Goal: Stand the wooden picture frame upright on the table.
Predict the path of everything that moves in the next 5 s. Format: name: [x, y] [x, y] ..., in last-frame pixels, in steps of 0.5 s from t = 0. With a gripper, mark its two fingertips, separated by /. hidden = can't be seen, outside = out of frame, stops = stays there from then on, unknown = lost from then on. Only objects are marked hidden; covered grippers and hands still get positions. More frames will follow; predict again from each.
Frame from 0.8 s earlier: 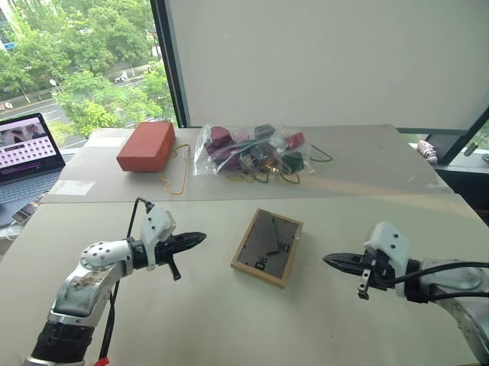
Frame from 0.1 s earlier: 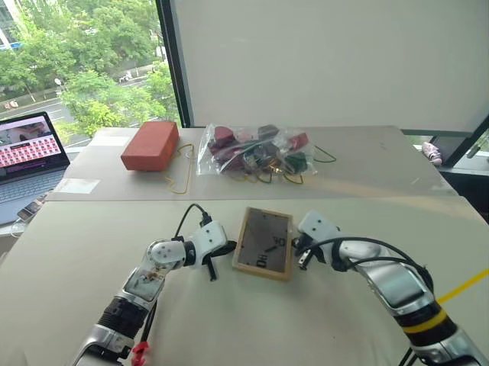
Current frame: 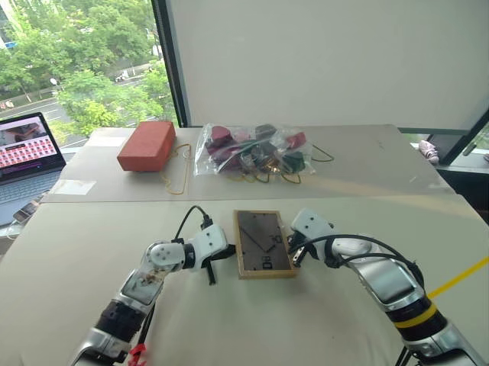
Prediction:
wooden picture frame: [264, 244] [246, 253] [246, 253] [246, 253] [245, 253] [243, 252] [240, 251] [241, 252] [243, 253] [244, 255] [243, 249]
left gripper: [238, 247]/[235, 251] [212, 271]/[210, 274] [216, 261]/[212, 275] [221, 251]/[214, 276] [225, 251]/[217, 274] [226, 254]/[218, 273] [227, 257]/[218, 271] [228, 259]/[220, 272] [230, 261]/[221, 274] [232, 262]/[223, 275] [224, 249]/[220, 269]
right gripper: [287, 238]/[288, 242] [275, 263]/[277, 266] [274, 263]/[276, 266] [274, 262]/[275, 265] [262, 258]/[264, 260] [246, 248]/[249, 247] [229, 238]/[233, 235] [245, 244]/[250, 233] [277, 254]/[285, 232] [309, 264]/[319, 231] [287, 272]/[287, 255]

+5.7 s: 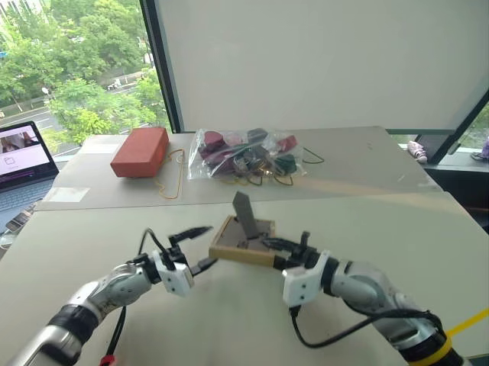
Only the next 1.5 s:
wooden picture frame: [244, 239] [269, 192] [268, 225] [268, 225]
left gripper: [213, 227]/[219, 259] [188, 218]/[209, 241] [193, 216]/[215, 240] [195, 218]/[217, 242]
right gripper: [261, 241]/[262, 258] [279, 201]/[287, 191] [281, 221]/[287, 218] [291, 220]/[296, 216]

